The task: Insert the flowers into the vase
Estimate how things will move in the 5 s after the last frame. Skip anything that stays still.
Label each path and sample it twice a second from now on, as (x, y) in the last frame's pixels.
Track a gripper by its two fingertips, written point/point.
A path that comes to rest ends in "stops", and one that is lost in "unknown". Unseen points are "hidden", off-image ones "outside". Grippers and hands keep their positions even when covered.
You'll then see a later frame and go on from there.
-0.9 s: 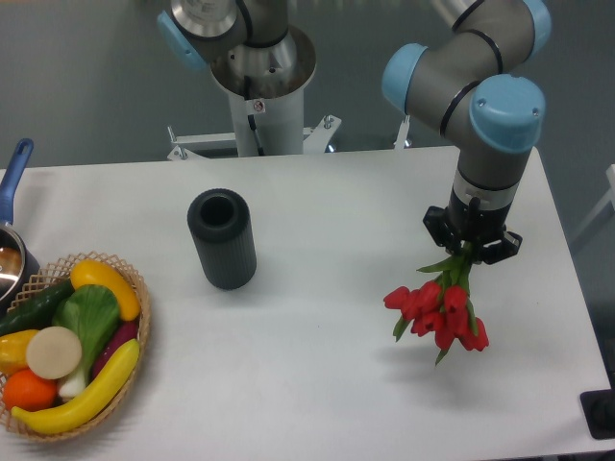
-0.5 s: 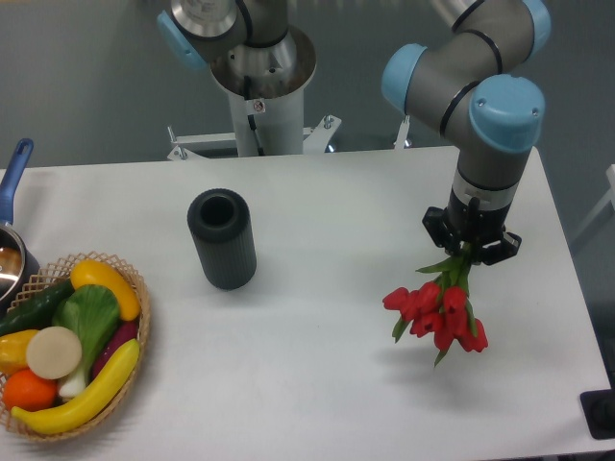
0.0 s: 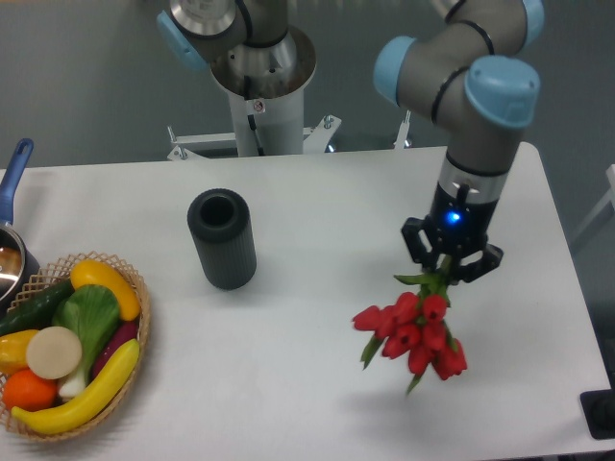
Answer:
red tulip bouquet: (414, 326) (334, 319) (224, 259) (190, 169) (180, 125) (169, 134) (178, 164) (185, 186) (188, 195) stops
gripper: (438, 291)/(438, 291) (360, 297)/(360, 297) (249, 271)/(249, 271) (207, 192)/(207, 192) (195, 155)/(195, 155) (185, 160)/(184, 159) (192, 186)/(189, 183) (203, 212)/(196, 205) (209, 221)/(189, 200) (232, 227)/(193, 187) (286, 193)/(238, 163)

